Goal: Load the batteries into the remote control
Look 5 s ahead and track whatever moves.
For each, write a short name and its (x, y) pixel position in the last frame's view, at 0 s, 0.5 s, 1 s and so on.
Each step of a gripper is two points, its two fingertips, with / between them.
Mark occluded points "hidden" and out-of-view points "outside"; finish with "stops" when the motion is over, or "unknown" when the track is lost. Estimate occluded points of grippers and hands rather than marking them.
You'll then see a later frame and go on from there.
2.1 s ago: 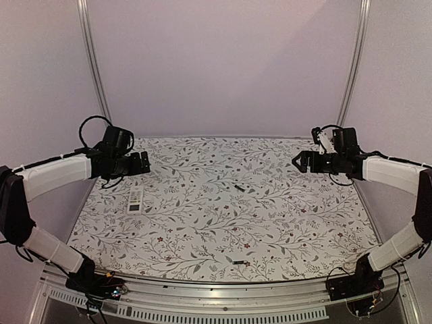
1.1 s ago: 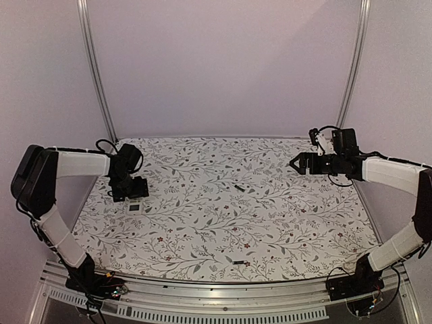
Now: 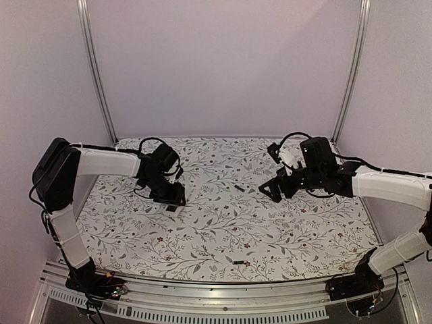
white remote control: (175, 202) (199, 216) (211, 232) (215, 238) hidden (241, 160) (256, 126) (247, 133) (240, 143) (236, 150) (238, 161)
white battery cover: hidden hidden hidden hidden hidden hidden (255, 148) (246, 154) (240, 163) (237, 170) (237, 180)
robot's left gripper: (171, 203)/(184, 204) (194, 217)/(205, 217) (207, 233)/(216, 234) (214, 240)/(222, 241) (213, 231)/(223, 231) (168, 140)/(183, 141) (189, 143)/(209, 152) (201, 112)/(224, 116) (221, 124)/(245, 128) (233, 128)/(248, 130) (237, 140)/(251, 142)
robot's right gripper: (259, 189)/(277, 174) (237, 231)/(245, 200) (230, 237)/(230, 215) (228, 237)/(226, 226) (228, 232)/(227, 227) (252, 165)/(255, 161) (253, 137)/(257, 136) (242, 147)/(246, 146) (237, 156)/(240, 155) (234, 160)/(237, 159) (231, 158)/(242, 153)

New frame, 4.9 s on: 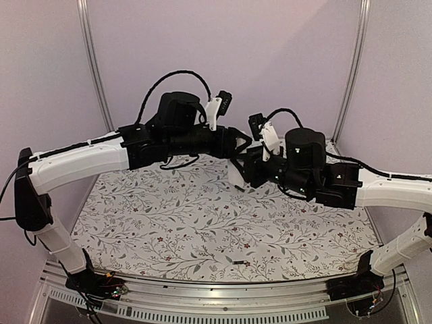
white remote control: (238, 162) (242, 157) (255, 144) (254, 137) (250, 143) (245, 158) (243, 174) (246, 181) (260, 160) (256, 154) (253, 154)
white battery cover: (236, 180) (242, 177) (253, 165) (250, 157) hidden (235, 174) (230, 184) (232, 187) (241, 163) (235, 157) (231, 156)
robot's left gripper: (237, 139)/(251, 142) (235, 137)/(254, 141) (208, 139)/(232, 146) (237, 150)/(261, 162) (247, 152)/(260, 159) (237, 166)/(246, 181) (239, 175)/(244, 195) (236, 177)/(241, 197) (215, 151)/(233, 178) (227, 152)/(238, 161) (235, 155)/(240, 156)
robot's right gripper: (231, 157)/(242, 152) (236, 153)/(240, 152) (258, 136)/(262, 136) (254, 133)/(257, 133) (252, 139)/(256, 139) (252, 151)/(268, 149) (244, 173)/(253, 170) (246, 181)/(249, 181) (264, 162)/(266, 162) (263, 153)/(264, 152) (257, 155)/(258, 154)

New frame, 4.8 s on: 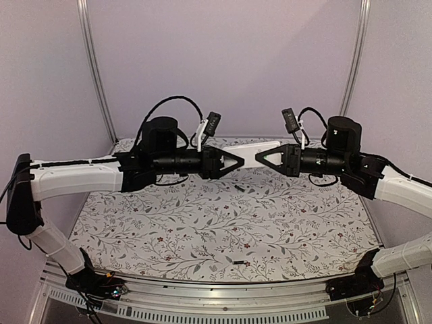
robot's left gripper: (236, 158)/(242, 160) (235, 155)/(237, 156) (230, 152)/(234, 151) (231, 149)/(237, 148) (233, 148)/(235, 148) (233, 148)/(235, 148) (232, 149)/(235, 148) (231, 150)/(234, 150) (231, 151)/(232, 151) (230, 153)/(231, 153) (230, 155)/(232, 155)

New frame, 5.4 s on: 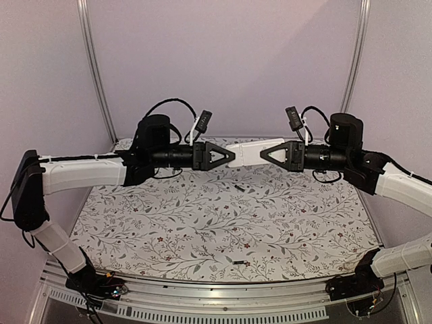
white remote control: (256, 153) (253, 153) (254, 154) (256, 154) (258, 154) (258, 155) (257, 150) (267, 156) (276, 166) (275, 179) (274, 185)
white battery cover: (234, 156) (232, 157) (234, 157) (235, 157) (238, 157) (238, 158) (233, 154) (215, 171) (198, 192) (198, 205) (196, 206)
robot's left gripper: (230, 157)/(234, 157) (235, 160)/(241, 160) (234, 159)/(239, 160) (232, 161)/(236, 161) (235, 160)/(237, 160) (231, 160)/(232, 160) (226, 156)/(227, 156) (203, 154)/(204, 154) (194, 197)/(195, 196) (191, 208)/(195, 205) (186, 176)/(202, 176)
robot's right gripper: (262, 154)/(263, 154) (259, 155)/(260, 155) (260, 155)/(262, 155) (262, 156)/(263, 157) (263, 155)/(264, 156) (262, 157)/(264, 157) (267, 149)/(268, 150) (280, 153)/(281, 153) (280, 168)/(281, 169) (280, 179)/(281, 179) (277, 189)/(278, 189)

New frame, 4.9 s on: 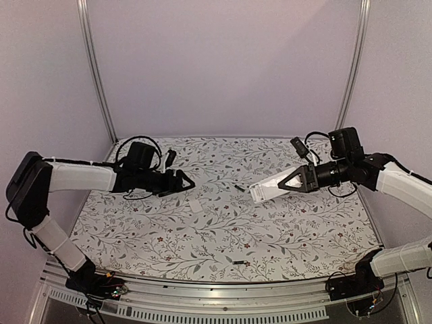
white remote control: (275, 185) (270, 187) (265, 188) (264, 182) (265, 164) (270, 165) (282, 176) (292, 184) (295, 187) stops
robot's left gripper: (181, 190)/(195, 186) (229, 173)/(242, 195) (245, 187)/(255, 211) (244, 186)/(252, 201) (252, 176)/(265, 185) (248, 171)/(269, 187) (231, 158)/(243, 179) (235, 186)/(237, 200) (244, 241)/(243, 254) (246, 252)/(245, 262) (243, 259)/(242, 266)
robot's right gripper: (279, 186)/(280, 186) (268, 191)/(269, 192) (263, 193)/(264, 194) (258, 186)/(263, 187) (260, 165)/(263, 168) (264, 158)/(265, 159) (281, 168)/(282, 169) (294, 177)/(295, 179) (294, 181)/(295, 182) stops

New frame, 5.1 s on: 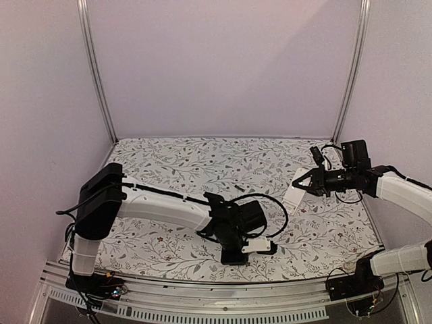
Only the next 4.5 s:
white remote control: (296, 191) (288, 199) (277, 206) (267, 208) (260, 208) (258, 207) (257, 207) (256, 207) stops
small black battery: (240, 263) hidden hidden hidden hidden hidden hidden (251, 228) (250, 228) (248, 225)
robot's left gripper: (243, 259)/(243, 265) (237, 258)/(237, 258) (258, 224)/(258, 225) (263, 230)/(263, 231) (262, 228)/(262, 229) (260, 227)/(260, 228) (258, 225)/(257, 232) (255, 220)/(252, 240) (245, 189)/(250, 220) (225, 196)/(238, 207)
robot's right gripper: (294, 184)/(295, 185) (289, 189)/(290, 190) (269, 199)/(270, 200) (259, 201)/(260, 202) (254, 202)/(255, 203) (254, 202)/(255, 203) (254, 202)/(255, 203) (253, 198)/(253, 199) (251, 202)/(252, 203) (250, 197)/(251, 198)

